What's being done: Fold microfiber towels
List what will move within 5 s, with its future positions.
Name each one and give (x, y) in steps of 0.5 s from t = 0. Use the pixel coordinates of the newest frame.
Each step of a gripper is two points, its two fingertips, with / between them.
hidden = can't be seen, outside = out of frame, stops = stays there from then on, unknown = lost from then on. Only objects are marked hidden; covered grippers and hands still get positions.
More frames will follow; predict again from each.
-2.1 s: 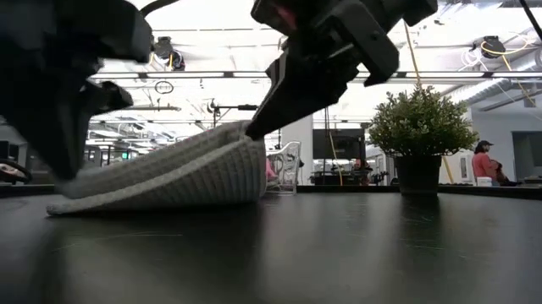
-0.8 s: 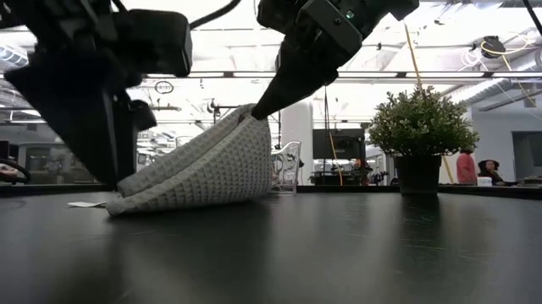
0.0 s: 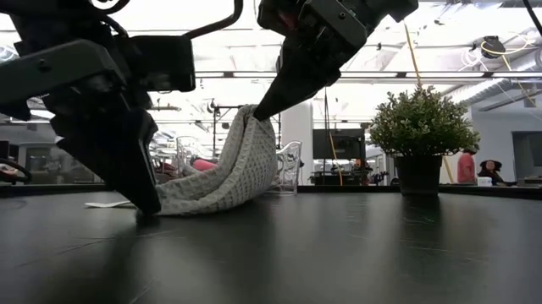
gray waffle-weave towel: (225, 173) (189, 163) (193, 165) (199, 169) (212, 177) (214, 185) stops
left gripper: (152, 215)/(158, 209) (108, 142)/(116, 137) (127, 148)/(133, 144) (143, 154)/(148, 152) (149, 166)/(153, 164) (151, 170)/(156, 167) (164, 166)/(170, 163) (157, 165)/(163, 163) (152, 165)/(158, 163) stops
right gripper: (259, 121)/(254, 114) (268, 125)/(263, 119) (261, 128)/(256, 123) (256, 133)/(252, 129) (264, 150)/(259, 146) (266, 160)/(262, 156) (267, 157)/(263, 152) (270, 162)/(265, 157) (270, 170)/(264, 165) (267, 170)/(263, 165) (268, 172)/(276, 179)

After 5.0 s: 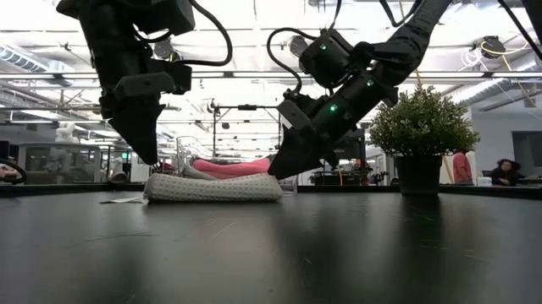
gray waffle-weave towel: (213, 187) (215, 184) (220, 181) (224, 179) (223, 181) (209, 188) (198, 191) (196, 193) (198, 195) (193, 195) (189, 195)
left gripper: (151, 165)/(157, 163) (151, 165)/(157, 163) (174, 167)/(180, 164) (193, 172)/(199, 169) (192, 189)/(196, 186) (175, 191)/(180, 187) (154, 193)/(161, 189) (152, 192)/(158, 189) (152, 191)/(158, 188) (148, 192)/(153, 189) (144, 193)/(150, 189)
right gripper: (268, 172)/(276, 179) (256, 154)/(259, 158) (252, 144)/(256, 149) (250, 137)/(253, 141) (257, 133)/(260, 137) (288, 108)/(292, 112) (251, 115)/(256, 121) (205, 170)/(210, 176) (231, 188)/(236, 190) (231, 160)/(235, 163) (236, 140)/(240, 144)

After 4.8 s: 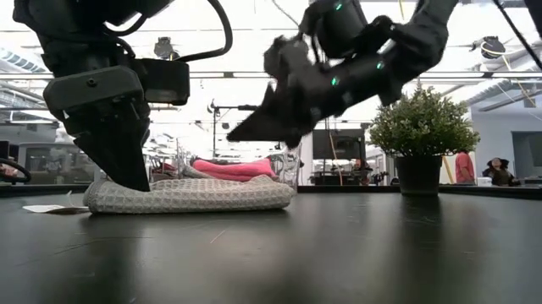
left gripper: (144, 193)/(150, 189) (144, 193)/(150, 189) (144, 193)/(150, 189) (144, 193)/(150, 189) (144, 193)/(150, 189) (144, 188)/(150, 185) (122, 173)/(130, 169) (80, 183)/(98, 177) (52, 183)/(93, 173) (56, 179)/(104, 166) (88, 188)/(124, 171)
right gripper: (227, 137)/(230, 141) (249, 144)/(254, 148) (272, 152)/(277, 155) (279, 160)/(287, 175) (268, 162)/(285, 183) (244, 162)/(268, 176) (243, 167)/(260, 175) (241, 166)/(258, 175) stops

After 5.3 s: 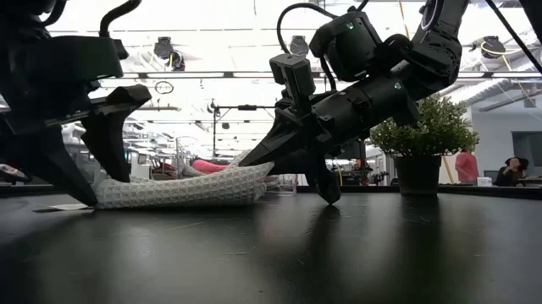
gray waffle-weave towel: (185, 187) (197, 184) (208, 168) (222, 116) (227, 101) (227, 135) (229, 153) (227, 156) (224, 158) stops
clear plastic bin: (238, 168) (238, 168) (238, 168) (238, 168) (238, 168) (235, 168) (229, 166) (223, 167) (222, 168) stops
left gripper: (94, 205)/(127, 182) (122, 203)/(134, 183) (150, 166)/(156, 154) (188, 109)/(193, 101) (204, 93)/(208, 88) (195, 134)/(200, 130) (195, 152)/(199, 148) (201, 142)/(205, 138) (195, 123)/(199, 119) (175, 97)/(180, 93) (152, 64)/(157, 58)
right gripper: (239, 165)/(256, 174) (239, 165)/(256, 174) (238, 126)/(250, 136) (232, 58)/(242, 67) (240, 60)/(248, 66) (250, 114)/(256, 117) (252, 141)/(264, 144) (255, 131)/(267, 137) (255, 109)/(258, 118) (250, 123)/(255, 128) (247, 143)/(253, 146)

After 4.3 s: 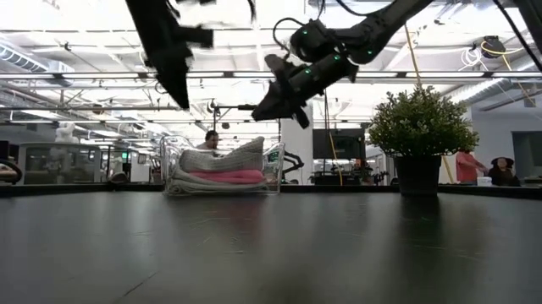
gray waffle-weave towel: (224, 158) (221, 160) (219, 161) (220, 161) (221, 161) (224, 162) (225, 162) (225, 162) (220, 162) (207, 162) (201, 162)
clear plastic bin: (222, 168) (220, 168) (218, 168) (218, 168) (218, 168) (220, 168) (221, 168) (221, 168) (216, 167) (205, 164) (199, 163)
left gripper: (185, 110)/(189, 107) (161, 77)/(166, 72) (138, 44)/(144, 36) (139, 44)/(145, 36) (140, 44)/(147, 36) (145, 46)/(152, 39) (171, 70)/(177, 65) (207, 126)/(212, 122) (230, 153)/(235, 150) (234, 135)/(239, 132) (238, 137)/(243, 134)
right gripper: (252, 115)/(256, 121) (249, 135)/(254, 139) (246, 155)/(252, 157) (249, 156)/(254, 158) (252, 157)/(257, 158) (251, 132)/(256, 133) (250, 82)/(254, 84) outside outside outside outside

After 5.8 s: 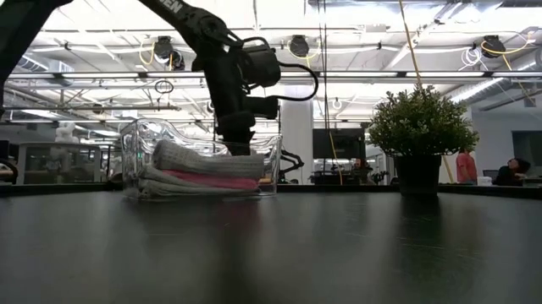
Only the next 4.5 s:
left gripper: (240, 168)/(246, 165) (225, 133)/(229, 131) (209, 164)/(215, 162) (209, 132)/(213, 129) (138, 45)/(143, 41) (102, 52)/(106, 47) (65, 58)/(69, 52) (102, 59)/(106, 54) (119, 63)/(122, 57) (113, 80)/(117, 74)
right gripper: outside outside outside outside outside outside outside outside (396, 29)/(398, 34) (398, 67)/(401, 72)

